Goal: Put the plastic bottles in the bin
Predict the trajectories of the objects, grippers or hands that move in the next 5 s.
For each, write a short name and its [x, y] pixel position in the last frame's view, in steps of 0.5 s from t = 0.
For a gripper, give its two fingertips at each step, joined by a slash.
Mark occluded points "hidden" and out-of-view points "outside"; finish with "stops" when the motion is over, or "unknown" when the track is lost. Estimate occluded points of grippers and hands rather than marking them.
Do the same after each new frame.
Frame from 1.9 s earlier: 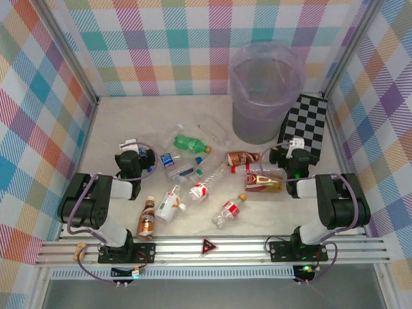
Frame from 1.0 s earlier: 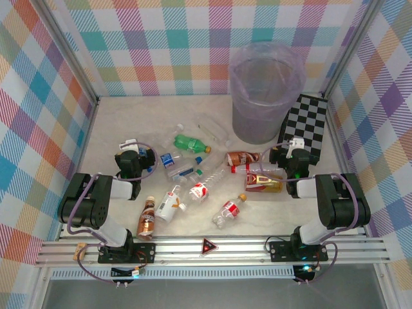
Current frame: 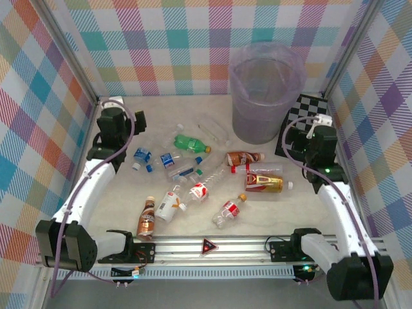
red and gold label bottle: [267, 183] [267, 183] [267, 183] [267, 183] [279, 165] [290, 147] [289, 99] [277, 78] [268, 82] hidden hidden
robot's left gripper: [112, 118]/[138, 114] [123, 127]/[148, 127] [130, 139]/[154, 138] [130, 139]/[153, 139] [129, 138]/[153, 138] [127, 143]/[151, 139] [127, 148]/[149, 142] [128, 148]/[150, 142] [129, 151]/[149, 146] [129, 155]/[150, 150] [131, 159]/[151, 154]
robot's right gripper: [292, 128]/[317, 134] [284, 171]/[299, 191] [263, 175]/[277, 196] [259, 173]/[270, 192] [261, 178]/[270, 192] [278, 151]/[290, 163] [278, 85]/[297, 91] [266, 74]/[282, 77] [260, 85]/[274, 86] [257, 89]/[276, 91] [256, 76]/[278, 80]

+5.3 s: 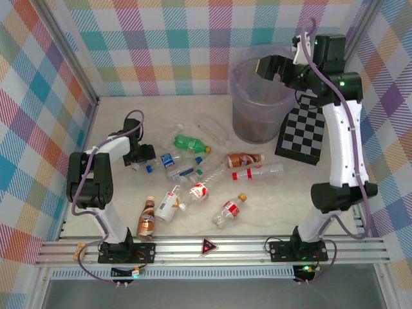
blue label bottle with white cap: [143, 153] [161, 139] [179, 125] [191, 124] [191, 121] [221, 92] [256, 68] [264, 85] hidden hidden hidden
robot's left gripper: [134, 161]/[150, 157] [132, 151]/[146, 147] [173, 133]/[186, 132] [188, 133]/[201, 132] [189, 130]/[202, 129] [178, 137]/[198, 136] [147, 171]/[170, 167] [135, 199]/[157, 192] [132, 214]/[151, 205] [138, 210]/[155, 202] [146, 205]/[156, 201]
robot's right gripper: [258, 68]/[279, 75] [233, 97]/[247, 103] [202, 107]/[215, 112] [194, 113]/[207, 119] [194, 114]/[203, 118] [208, 88]/[217, 90] [257, 61]/[269, 64] [261, 83]/[272, 86] [256, 87]/[276, 92] [256, 83]/[277, 89] [257, 78]/[279, 83]

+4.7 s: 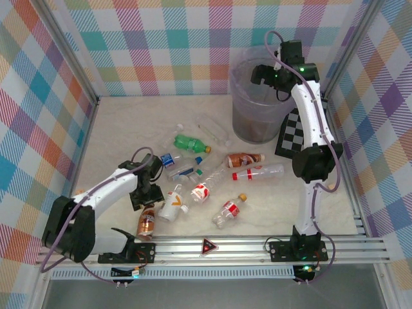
brown coffee bottle: [147, 220] [151, 219] [153, 197] [166, 161] [183, 141] [193, 135] [195, 130] [217, 111] [255, 82] [269, 77] [267, 86]
robot's left gripper: [142, 207]/[157, 201] [148, 204]/[155, 202] [147, 185]/[154, 183] [157, 146]/[162, 142] [176, 123]/[179, 118] [182, 121]/[185, 116] [183, 123]/[188, 113] [175, 127]/[190, 113] [163, 158]/[182, 148] [153, 176]/[175, 169] [150, 182]/[174, 178]
robot's right gripper: [257, 78]/[279, 84] [257, 75]/[279, 81] [250, 76]/[270, 80] [213, 116]/[227, 112] [187, 143]/[200, 139] [186, 144]/[200, 142] [189, 144]/[198, 142] [206, 120]/[216, 118] [253, 79]/[264, 79] [262, 90]/[272, 91] [259, 99]/[277, 99]

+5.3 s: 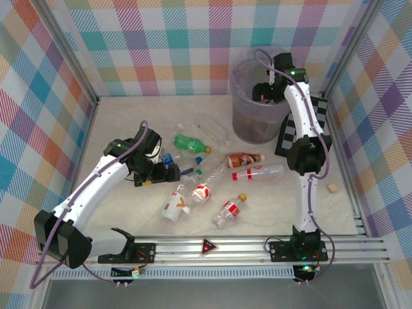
white label bottle with orange mark: [174, 204] [174, 204] [175, 204] [176, 203] [176, 192] [188, 163] [205, 137] [216, 130] [218, 127] [231, 110] [255, 79]
robot's left gripper: [152, 183]/[175, 180] [157, 196]/[181, 195] [162, 205]/[181, 205] [166, 209]/[183, 208] [167, 206]/[181, 205] [170, 171]/[184, 172] [206, 147]/[215, 145] [215, 142]/[223, 140] [215, 143]/[225, 140] [209, 142]/[222, 142] [182, 161]/[202, 161]
robot's right gripper: [257, 98]/[278, 98] [261, 65]/[285, 68] [247, 94]/[263, 103] [249, 96]/[264, 106] [249, 99]/[264, 109] [245, 109]/[257, 116] [217, 124]/[227, 129] [213, 126]/[222, 131] [213, 125]/[220, 129] [224, 110]/[233, 112] [247, 80]/[260, 78]

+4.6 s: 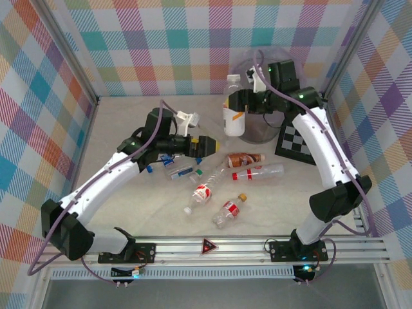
white label bottle with orange mark: [234, 106] [261, 72] [281, 72] hidden hidden hidden hidden hidden hidden hidden hidden
clear bottle with red and white label: [205, 189] [205, 189] [205, 189] [205, 189] [205, 189] [205, 189] [205, 189] [205, 189] [214, 175] [222, 160] [229, 147]
robot's left gripper: [204, 145]/[218, 147] [177, 163]/[198, 162] [167, 174]/[190, 174] [169, 182]/[192, 186] [176, 186]/[198, 192] [185, 191]/[206, 199] [188, 196]/[208, 206] [191, 199]/[205, 208] [197, 199]/[208, 206] [211, 174]/[222, 179] [221, 162]/[231, 165]
robot's right gripper: [228, 104]/[238, 105] [254, 72]/[268, 70] [274, 68]/[286, 69] [266, 88]/[279, 89] [260, 91]/[282, 91] [263, 70]/[286, 72] [260, 95]/[279, 102] [259, 113]/[277, 121] [257, 111]/[274, 118] [243, 116]/[258, 123] [227, 127]/[239, 133]

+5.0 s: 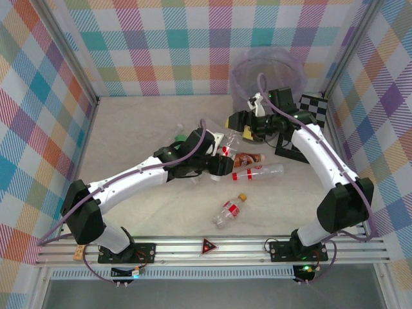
clear bottle with red and white label: [229, 147] [229, 145] [234, 124] [249, 101] [264, 77] [262, 83] [258, 89] [257, 92] [257, 94] stops
robot's left gripper: [220, 162]/[231, 165] [218, 162]/[233, 165] [206, 160]/[226, 163] [199, 163]/[220, 165] [193, 164]/[214, 166] [189, 165]/[211, 166] [186, 167]/[209, 169] [186, 167]/[209, 170] [199, 177]/[219, 184] [211, 196]/[229, 210] [212, 209]/[226, 221]
robot's right gripper: [227, 127]/[239, 133] [227, 128]/[235, 133] [233, 104]/[243, 106] [263, 60]/[275, 62] [274, 52]/[285, 57] [265, 60]/[275, 66] [255, 80]/[266, 87] [252, 82]/[269, 91] [262, 60]/[282, 69] [269, 86]/[290, 96] [271, 103]/[292, 113]

